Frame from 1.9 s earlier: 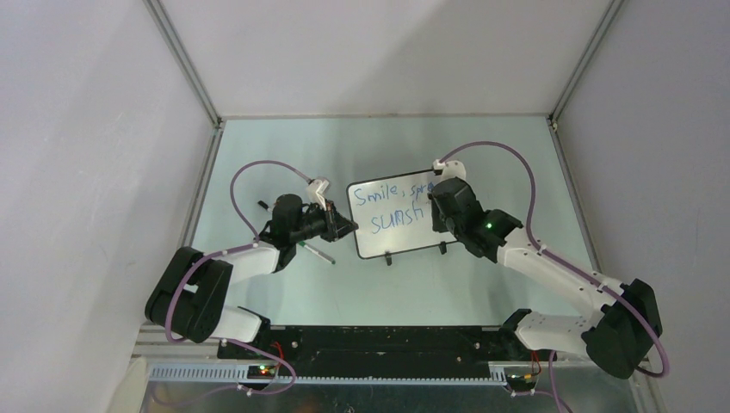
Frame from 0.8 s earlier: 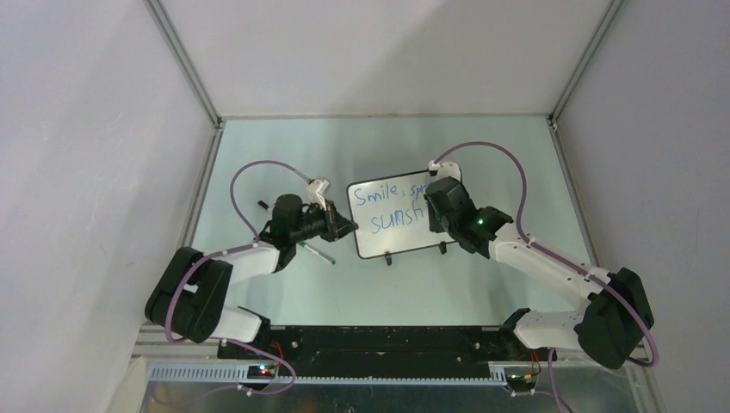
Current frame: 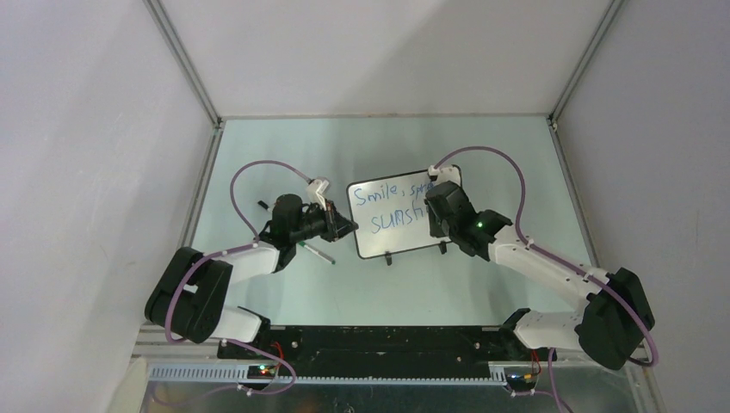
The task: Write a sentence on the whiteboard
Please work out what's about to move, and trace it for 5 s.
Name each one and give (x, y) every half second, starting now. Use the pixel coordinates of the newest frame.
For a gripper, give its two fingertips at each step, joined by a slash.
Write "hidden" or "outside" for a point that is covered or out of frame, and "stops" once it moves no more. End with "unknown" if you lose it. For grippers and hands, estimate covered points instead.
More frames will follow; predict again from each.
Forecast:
robot's right gripper: (434, 220)/(436, 220) (437, 224)/(438, 224) (439, 215)/(440, 214) (439, 214)/(441, 214) (440, 219)/(442, 219) (441, 222)/(443, 222) (438, 216)/(440, 215) (440, 212)/(442, 212) (443, 212)/(445, 212) (445, 213)/(446, 213) (449, 221)/(451, 221)

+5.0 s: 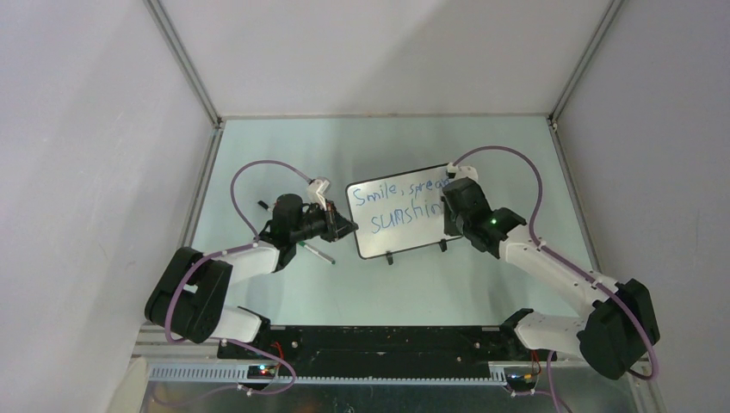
robot's right gripper: (449, 221)/(450, 221) (451, 215)/(452, 215) (445, 214)/(447, 214) (445, 213)/(446, 212) (445, 214)/(447, 214) (447, 218)/(449, 218) (454, 210)/(456, 210) (451, 212)/(453, 212) (451, 213)/(453, 213) (457, 211)/(458, 211) (456, 203)/(457, 203)

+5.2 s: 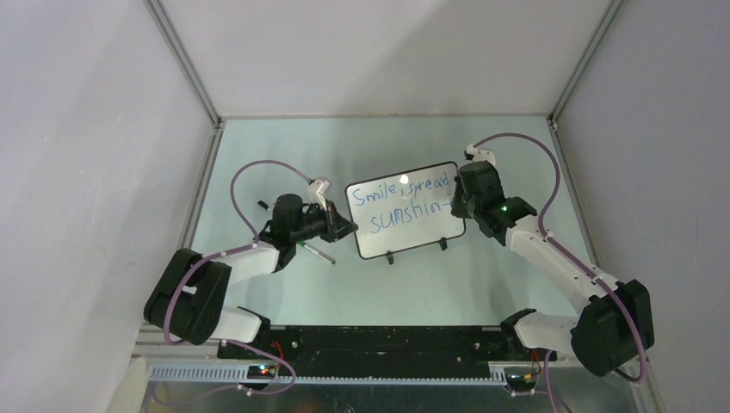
blue marker: hidden hidden hidden hidden hidden (470, 206) hidden hidden (466, 227) (469, 230) (470, 232)
robot's left gripper: (356, 226)/(356, 226) (356, 226)/(356, 226) (356, 226)/(356, 226) (356, 226)/(356, 226) (356, 226)/(356, 226) (354, 225)/(356, 226) (332, 222)/(349, 228) (302, 214)/(326, 218) (260, 244)/(282, 224) (253, 273)/(262, 251) (267, 270)/(271, 255)
robot's right gripper: (455, 203)/(456, 203) (451, 204)/(453, 204) (450, 206)/(451, 206) (451, 212)/(452, 212) (456, 215)/(457, 215) (462, 210)/(464, 210) (495, 205)/(497, 206) (478, 219)/(480, 220) (462, 227)/(463, 227) stops

